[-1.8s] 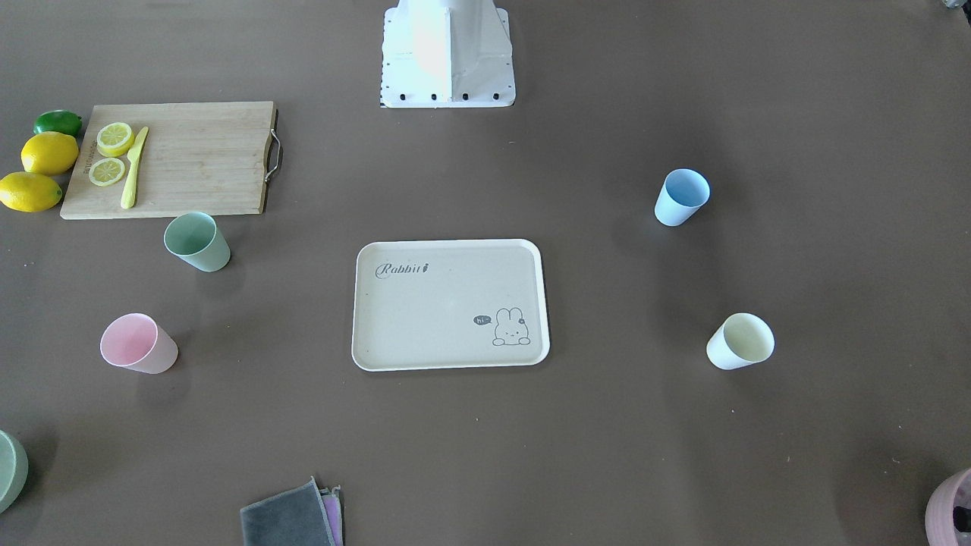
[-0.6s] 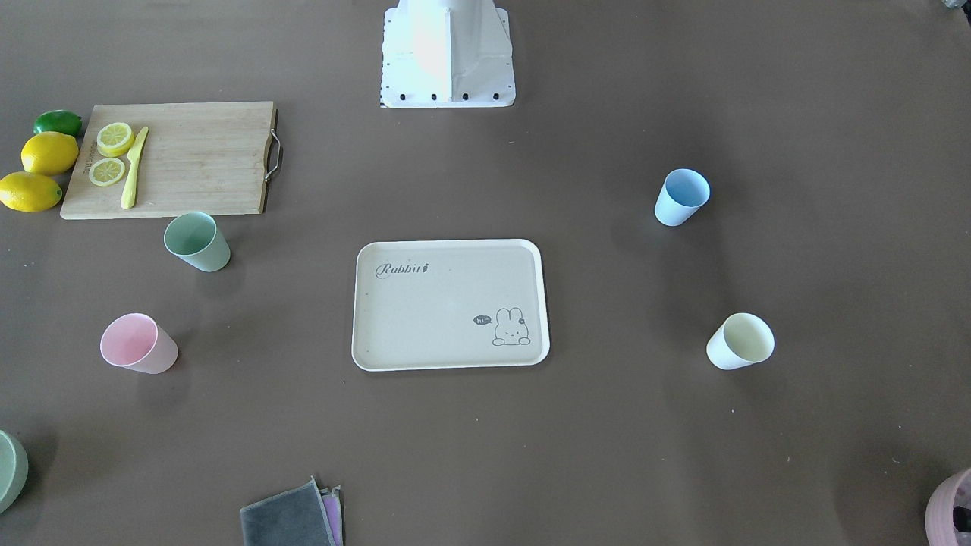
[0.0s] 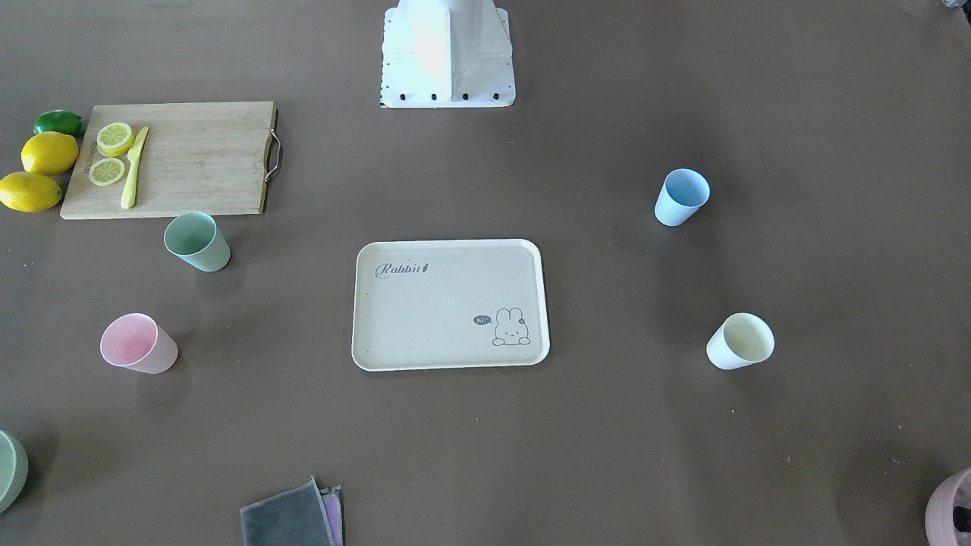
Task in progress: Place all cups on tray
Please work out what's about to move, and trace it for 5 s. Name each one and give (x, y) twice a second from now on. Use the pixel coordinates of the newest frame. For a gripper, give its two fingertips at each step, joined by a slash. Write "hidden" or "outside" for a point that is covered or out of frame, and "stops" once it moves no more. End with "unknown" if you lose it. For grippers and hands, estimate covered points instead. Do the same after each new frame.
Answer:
green cup: (197, 241) (197, 241) (197, 241) (197, 241) (197, 241) (197, 241) (197, 241) (197, 241) (201, 241) (215, 239) (234, 240)
robot's left gripper: outside outside outside (924, 255)/(871, 253) (836, 241)/(786, 236) (772, 210)/(726, 203) (768, 207)/(721, 201) (767, 207)/(720, 200) (764, 206)/(718, 199) (748, 200)/(702, 192) (723, 192)/(683, 185)
robot's right gripper: outside outside outside (33, 243)/outside (106, 249)/(47, 251) (147, 245)/(90, 246) (201, 238)/(145, 240) (203, 238)/(150, 239) (199, 241)/(180, 242) (191, 238)/(189, 238) (207, 242)/(205, 242)

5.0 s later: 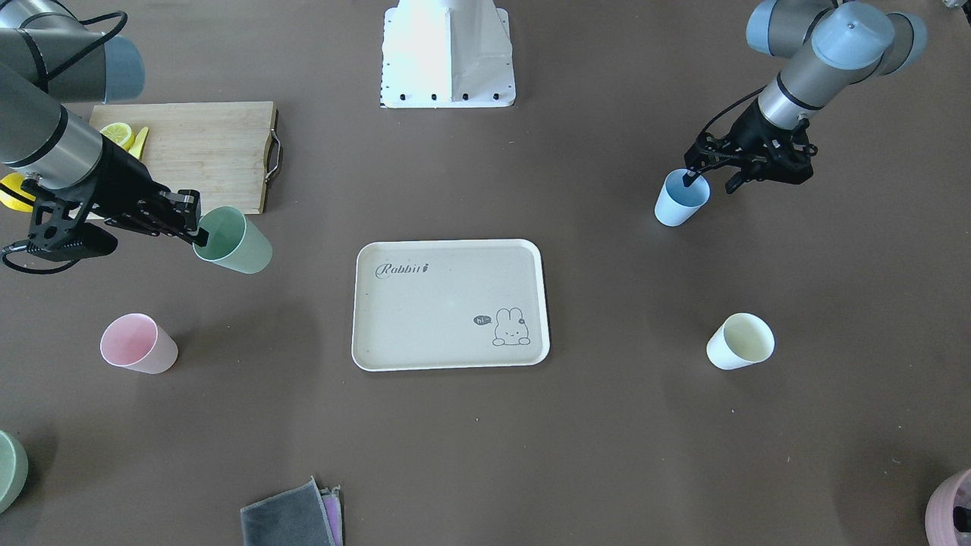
green cup: (232, 240) (264, 237) (317, 235) (356, 254) (390, 271) stops
blue cup: (681, 197) (669, 191) (661, 192) (603, 204) (550, 216) (530, 231) (511, 246) (505, 255) (507, 261) stops
robot's left gripper: (725, 193)/(685, 186) (690, 193)/(674, 190) (680, 196)/(679, 195) (612, 218)/(611, 218) (566, 213)/(565, 213) (526, 213)/(525, 213) (519, 242)/(517, 242) (526, 255)/(524, 255) (527, 249)/(515, 250) (558, 225)/(505, 226) (625, 240)/(565, 238)
robot's right gripper: (205, 241)/(204, 241) (230, 241)/(229, 241) (294, 235)/(292, 235) (348, 257)/(346, 257) (373, 270)/(365, 270) (374, 263)/(323, 264) (259, 292)/(196, 290) (121, 338)/(54, 332) (102, 344)/(36, 337) (118, 330)/(57, 326) (129, 336)/(68, 331)

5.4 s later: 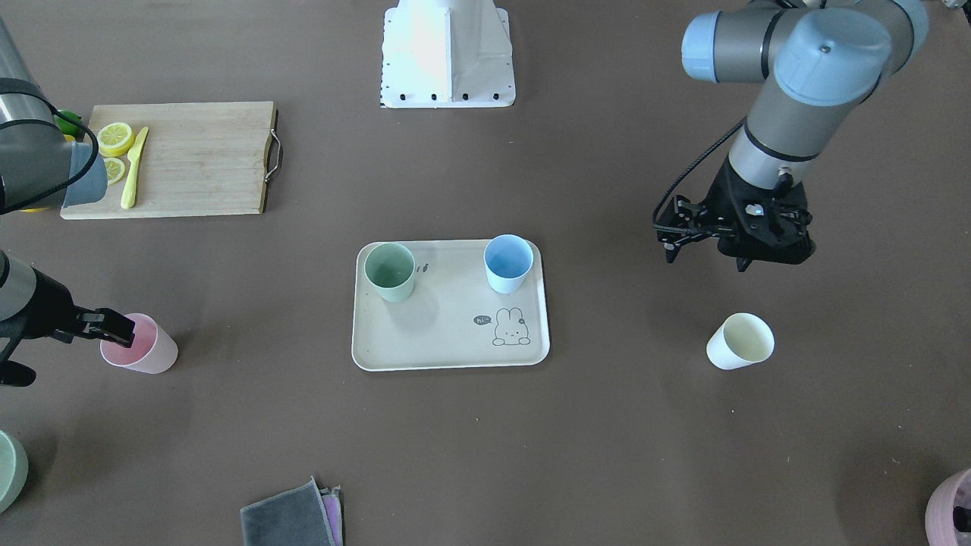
pink cup: (138, 343) (153, 337) (169, 332) (206, 324) (262, 321) (286, 327) (310, 333) (334, 336) (360, 333) (385, 329) (389, 328)
cream cup: (740, 341) (740, 341) (740, 341) (740, 341) (736, 342) (726, 343) (715, 344) (689, 341) (635, 332) (581, 323) (542, 313)
robot's left gripper: (734, 268)/(669, 260) (850, 277)/(781, 266) (889, 287)/(820, 277) (875, 325)/(810, 316) (817, 334)/(758, 326) (800, 349)/(748, 342) (754, 347)/(746, 346) (706, 357)/(704, 357) (641, 349)/(640, 349) (598, 328)/(596, 328) (553, 311)/(551, 311)
robot's right gripper: (130, 340)/(73, 336) (137, 338)/(117, 337) (149, 337)/(147, 337) (187, 328)/(185, 328) (256, 318)/(254, 318) (284, 316)/(282, 316) (295, 331)/(293, 331) (320, 335)/(318, 335) (355, 321)/(353, 321) (372, 322)/(369, 322) (382, 334)/(335, 333)

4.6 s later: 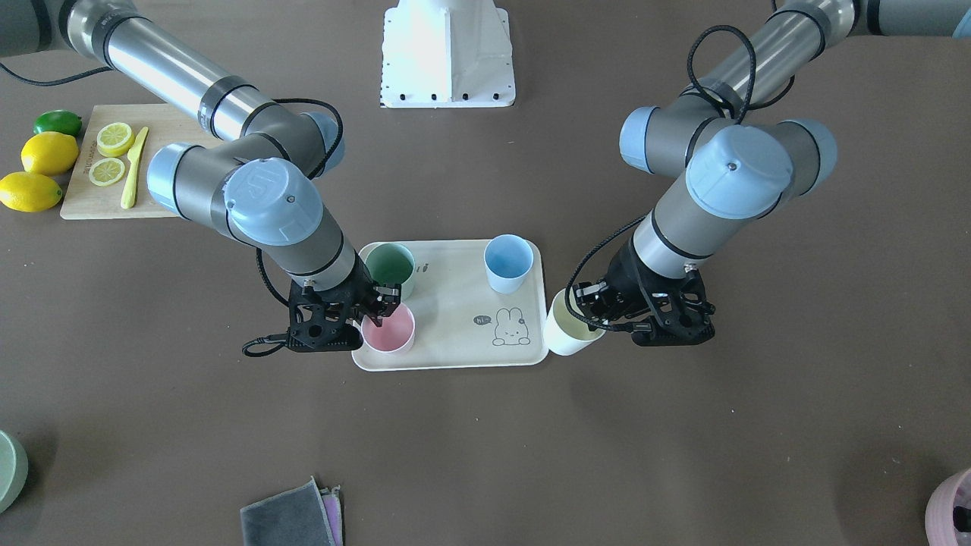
cream cup: (575, 322) (537, 311) (513, 305) stops
robot's left gripper: (593, 327)/(592, 327) (548, 309)/(547, 309) (536, 306)/(527, 306) (580, 326)/(530, 325) (732, 359)/(665, 348) (939, 355)/(865, 345) outside outside outside stops
robot's right gripper: (375, 322)/(369, 323) (380, 336)/(326, 335) (332, 353)/(270, 353) (279, 370)/(215, 372) (169, 389)/(100, 392) outside outside outside outside stops

